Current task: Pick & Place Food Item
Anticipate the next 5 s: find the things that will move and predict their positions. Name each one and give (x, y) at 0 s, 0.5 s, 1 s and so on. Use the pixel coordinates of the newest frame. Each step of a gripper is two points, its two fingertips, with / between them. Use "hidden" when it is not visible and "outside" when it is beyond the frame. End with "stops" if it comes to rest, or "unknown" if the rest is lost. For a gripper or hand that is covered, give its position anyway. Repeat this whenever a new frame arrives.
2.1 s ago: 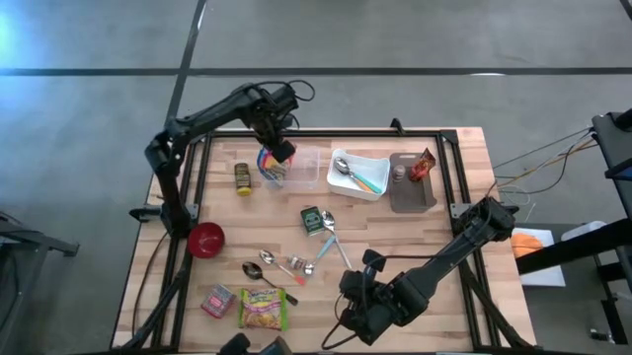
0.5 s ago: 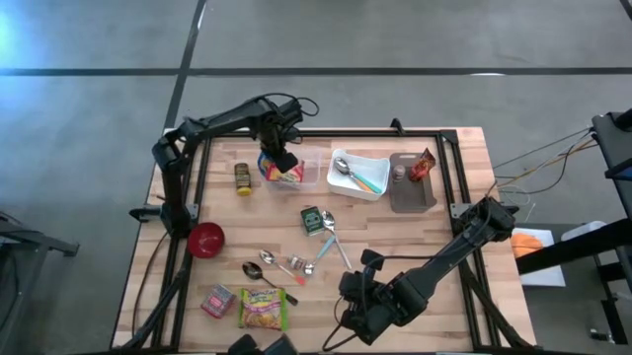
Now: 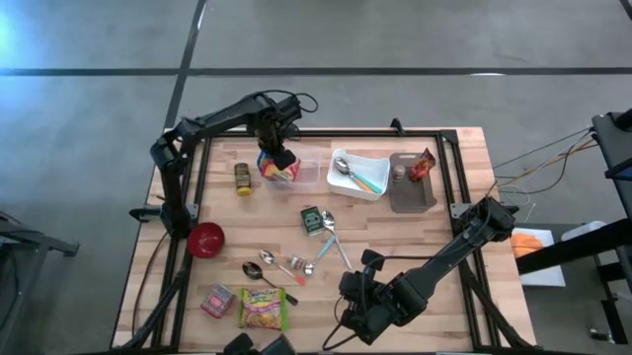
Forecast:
robot's left gripper: (273, 158)/(273, 158) (273, 157)/(273, 157) (271, 155)/(273, 157) (269, 152)/(275, 159) (263, 147)/(273, 158) (254, 140)/(266, 150) (238, 138)/(252, 147) (235, 147)/(249, 153) (231, 161)/(245, 167) (232, 168)/(246, 173) (233, 171)/(247, 176)

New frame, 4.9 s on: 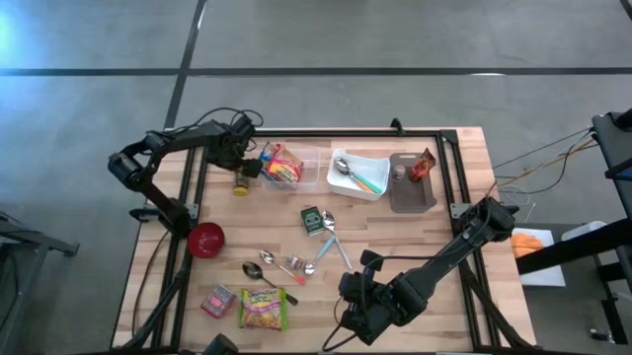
dark jar with yellow lid: (242, 179) (240, 177) (238, 172) (237, 164) (245, 171) (256, 179) (268, 188) (281, 196) (283, 196) (278, 191) (272, 187)
robot's left gripper: (233, 171)/(247, 175) (237, 171)/(244, 175) (235, 166)/(243, 170) (235, 156)/(243, 159) (244, 161)/(250, 165) (258, 172)/(263, 177) (285, 180)/(287, 186) (294, 189)/(290, 194) (293, 189)/(289, 193) (285, 180)/(277, 185) (280, 175)/(270, 181)
robot's right gripper: (342, 282)/(342, 282) (342, 282)/(342, 282) (341, 283)/(341, 282) (333, 283)/(333, 282) (320, 277)/(321, 276) (315, 270)/(315, 270) (310, 262)/(311, 261) (309, 242)/(309, 242) (295, 242)/(298, 235) (297, 228)/(304, 216) (284, 223)/(292, 213)

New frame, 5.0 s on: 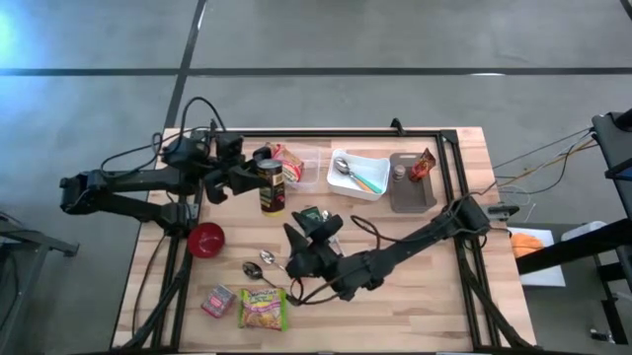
dark jar with yellow lid: (272, 187) (267, 195) (270, 203) (276, 204) (280, 199) (279, 201) (273, 204) stops
robot's left gripper: (280, 175)/(270, 181) (275, 186)/(264, 194) (278, 192)/(267, 201) (283, 195)/(273, 203) (290, 194)/(281, 202) (288, 196)/(278, 204) (282, 195)/(272, 204) stops
robot's right gripper: (284, 223)/(292, 213) (286, 216)/(301, 202) (286, 222)/(295, 206) (284, 208)/(292, 193) (282, 197)/(290, 184) (282, 198)/(290, 184) (284, 201)/(292, 187) (280, 201)/(289, 189) (283, 215)/(290, 200) (288, 216)/(295, 201) (286, 222)/(293, 207)

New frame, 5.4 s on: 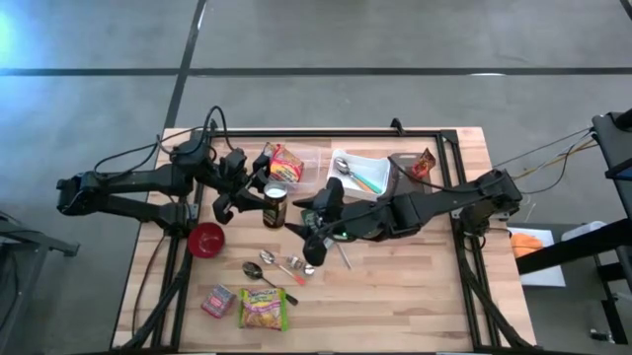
dark jar with yellow lid: (275, 206) (275, 207) (275, 208) (275, 208) (275, 208) (281, 209) (300, 224) (307, 231) (299, 234) (296, 236) (294, 238)
robot's left gripper: (282, 196)/(275, 205) (282, 196)/(275, 205) (282, 199)/(274, 208) (282, 199)/(274, 209) (282, 199)/(274, 209) (283, 201)/(272, 212) (282, 214)/(272, 224) (283, 223)/(279, 229) (288, 229)/(286, 235) (300, 249)/(293, 256) (302, 260)/(293, 267)
robot's right gripper: (285, 224)/(293, 204) (279, 229)/(293, 201) (269, 216)/(285, 191) (268, 215)/(283, 191) (270, 217)/(280, 197) (275, 219)/(278, 208) (305, 231)/(305, 221) (310, 232)/(305, 230) (302, 230)/(296, 229) (299, 233)/(294, 231) (297, 234)/(292, 233)

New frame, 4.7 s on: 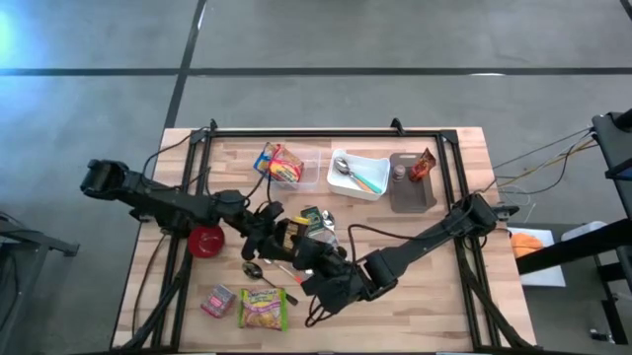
dark jar with yellow lid: (295, 237) (293, 239) (281, 242) (277, 243) (282, 242) (286, 242) (287, 239) (286, 239) (286, 239) (321, 213) (365, 180)
robot's left gripper: (302, 256)/(293, 264) (301, 261)/(293, 267) (292, 261)/(285, 268) (274, 222)/(273, 234) (280, 231)/(279, 243) (287, 244)/(284, 257) (288, 244)/(285, 257) (289, 244)/(286, 257) (290, 243)/(286, 258) (271, 233)/(266, 254) (257, 218)/(251, 240)
robot's right gripper: (298, 233)/(292, 232) (296, 234)/(291, 233) (295, 239)/(289, 232) (293, 227)/(309, 201) (286, 245)/(291, 217) (289, 245)/(295, 220) (283, 248)/(288, 224) (281, 248)/(285, 228) (280, 245)/(284, 228) (290, 228)/(296, 212) (355, 166)/(368, 156)

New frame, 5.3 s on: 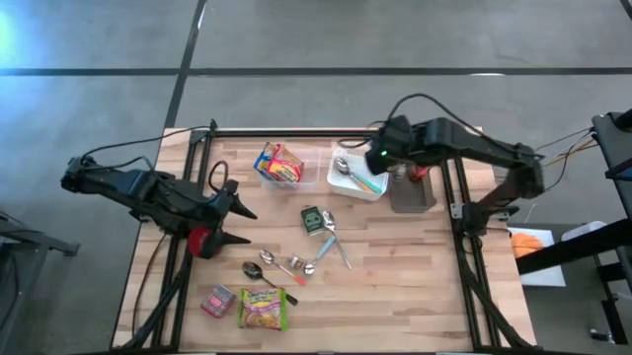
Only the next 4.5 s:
dark jar with yellow lid: (391, 161) (414, 173) (411, 177) (403, 180) stops
robot's right gripper: (384, 152)/(399, 146) (400, 165)/(413, 162) (401, 175)/(414, 172) (394, 177)/(407, 174) (392, 178)/(406, 176) (390, 183)/(407, 179) (393, 178)/(409, 176) (394, 183)/(410, 180) (374, 209)/(388, 199) (353, 236)/(367, 223)

